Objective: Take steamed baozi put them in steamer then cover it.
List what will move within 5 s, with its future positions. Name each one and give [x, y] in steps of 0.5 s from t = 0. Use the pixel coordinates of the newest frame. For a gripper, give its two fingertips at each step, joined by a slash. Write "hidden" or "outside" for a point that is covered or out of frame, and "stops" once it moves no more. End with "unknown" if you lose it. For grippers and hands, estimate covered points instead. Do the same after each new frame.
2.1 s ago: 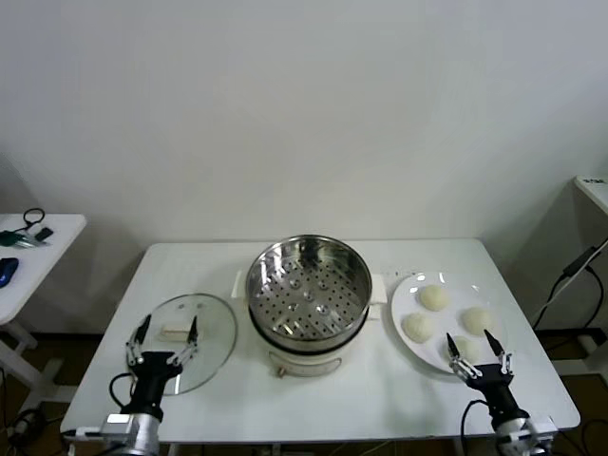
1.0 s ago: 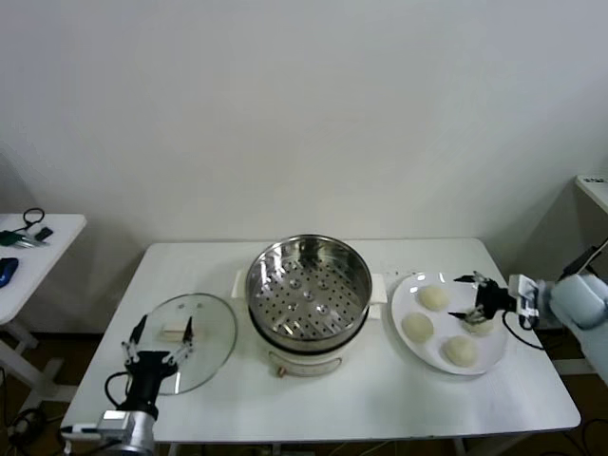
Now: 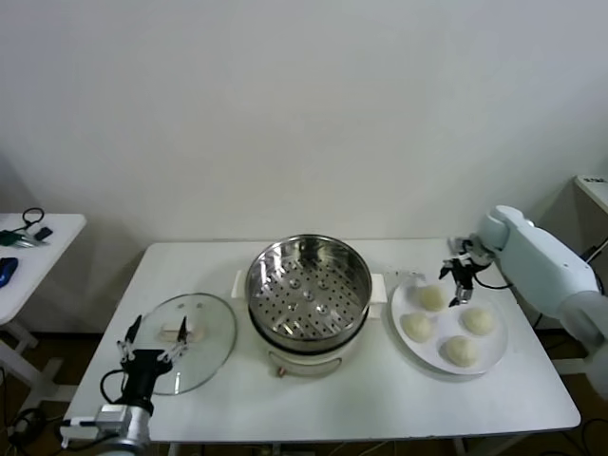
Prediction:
white baozi: [433, 297] [432, 297] [432, 295] [431, 278] [403, 233] [340, 229] [312, 258] [309, 272] stops
robot's left gripper: [140, 314]/[183, 316] [141, 316]/[184, 317] [140, 318]/[184, 319] [139, 319]/[182, 320] [143, 320]/[187, 321] [148, 322]/[192, 325] [146, 326]/[190, 329] stops
robot's right gripper: [439, 283]/[448, 311] [431, 287]/[440, 315] [433, 288]/[441, 310] [431, 262]/[443, 284] [380, 223]/[404, 240] [318, 234]/[346, 241] [298, 263]/[326, 266] [292, 273]/[326, 275] [302, 255]/[338, 261] [372, 231]/[397, 260] [422, 285]/[434, 319]

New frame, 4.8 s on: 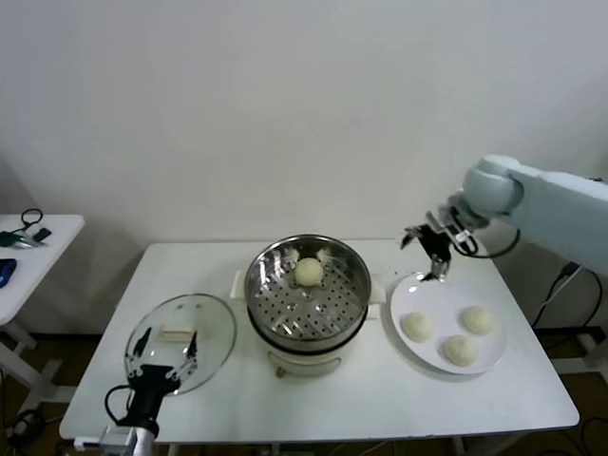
white baozi: [417, 327] [417, 327] [417, 327] [415, 326] [419, 321] [410, 275] [355, 244] [325, 256] [304, 277] [283, 297] [284, 298]
robot's right gripper: [412, 264]/[428, 298] [428, 303]/[438, 335] [422, 311]/[431, 343] [414, 315]/[423, 344] [419, 312]/[426, 336] [407, 258]/[414, 283] [344, 230]/[350, 257] [288, 256]/[295, 283] [282, 281]/[290, 307] [282, 280]/[292, 311] [322, 255]/[334, 288]

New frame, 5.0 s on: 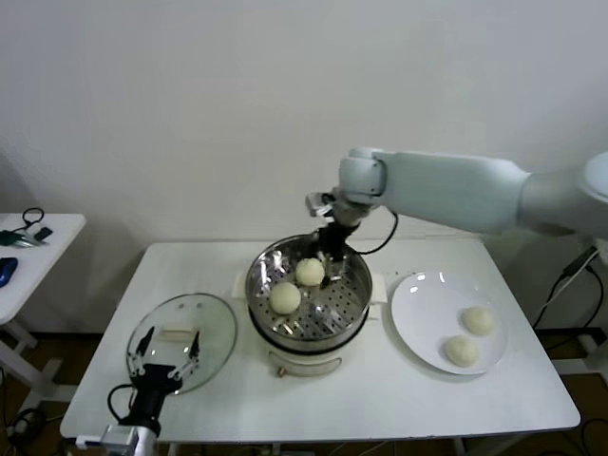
white baozi: [461, 351] [461, 351] [461, 351] [461, 351] [460, 350] [459, 349] [459, 329] [424, 272] [353, 265] [321, 302] [316, 319]
robot's left gripper: [153, 326]/[197, 330] [155, 325]/[199, 329] [153, 331]/[196, 335] [149, 340]/[193, 344] [149, 344]/[192, 346] [149, 343]/[192, 346] [150, 344]/[193, 346] [151, 346]/[194, 349] [148, 343]/[192, 346] [144, 347]/[187, 348] [145, 348]/[188, 350]
robot's right gripper: [322, 255]/[334, 288] [406, 269]/[420, 304] [452, 310]/[467, 345] [462, 332]/[479, 366] [457, 335]/[474, 368] [456, 337]/[470, 364] [450, 313]/[471, 337] [405, 255]/[435, 270] [326, 268]/[358, 273] [306, 311]/[338, 310] [298, 325]/[334, 322]

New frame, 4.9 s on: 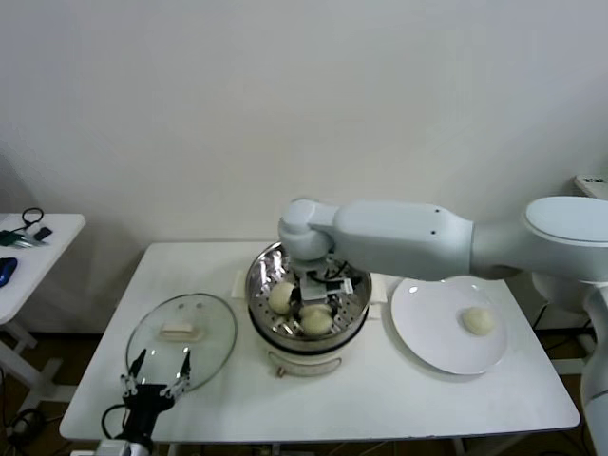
white baozi: [478, 320] [478, 320] [478, 320] [478, 320] [478, 320] [478, 320] [477, 320] [472, 306] [428, 250] [384, 249] [342, 266]
robot's left gripper: [145, 348]/[188, 349] [144, 350]/[187, 351] [146, 346]/[189, 348] [148, 343]/[191, 345] [152, 342]/[195, 344] [149, 348]/[192, 349] [148, 350]/[191, 351] [150, 351]/[193, 352] [160, 346]/[202, 349] [172, 344]/[213, 350] [174, 344]/[216, 350]
robot's right gripper: [300, 324]/[334, 321] [297, 315]/[336, 313] [338, 260]/[375, 276] [432, 258]/[452, 290] [480, 295]/[495, 327] [483, 304]/[495, 336] [475, 310]/[486, 339] [472, 302]/[481, 326] [425, 235]/[431, 260] [360, 226]/[366, 252] [335, 256]/[341, 282]

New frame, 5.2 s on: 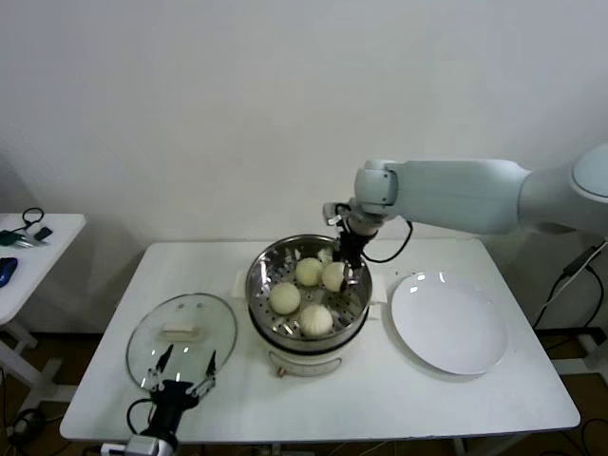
white baozi: [335, 276] [336, 291] stops
robot's left gripper: [172, 344]/[214, 350] [173, 345]/[214, 350] [172, 345]/[213, 351] [171, 340]/[212, 346] [163, 330]/[206, 335] [150, 321]/[194, 330] [148, 308]/[184, 327] [180, 307]/[188, 333] [182, 310]/[184, 335] [182, 305]/[183, 329] [181, 297]/[183, 320]
robot's right gripper: [336, 268]/[343, 294] [336, 278]/[344, 307] [336, 270]/[346, 301] [340, 249]/[348, 283] [349, 227]/[343, 263] [388, 217]/[366, 246] [431, 243]/[401, 261] [464, 292]/[431, 302] [468, 306]/[434, 314] [466, 305]/[433, 312] [461, 306]/[428, 314]

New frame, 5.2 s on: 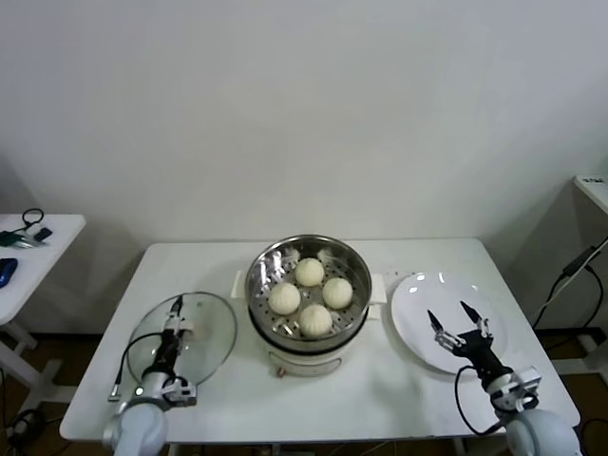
glass lid with white handle: [181, 341] [180, 342] [173, 341] [163, 333] [167, 311] [194, 289] [253, 285] [301, 285] [308, 284] stops
robot's left gripper: [180, 297]/[183, 318] [183, 306]/[184, 315] [180, 308]/[181, 311] [158, 302]/[159, 305] [136, 278]/[137, 280] [192, 248]/[194, 251] [263, 240]/[264, 243] [300, 244]/[300, 247] [313, 242]/[313, 245] [312, 245]/[312, 248] [309, 248]/[309, 251]
robot's right gripper: [460, 308]/[427, 316] [455, 312]/[422, 322] [451, 314]/[419, 324] [455, 309]/[423, 320] [457, 301]/[426, 312] [462, 293]/[430, 303] [470, 296]/[438, 306] stops

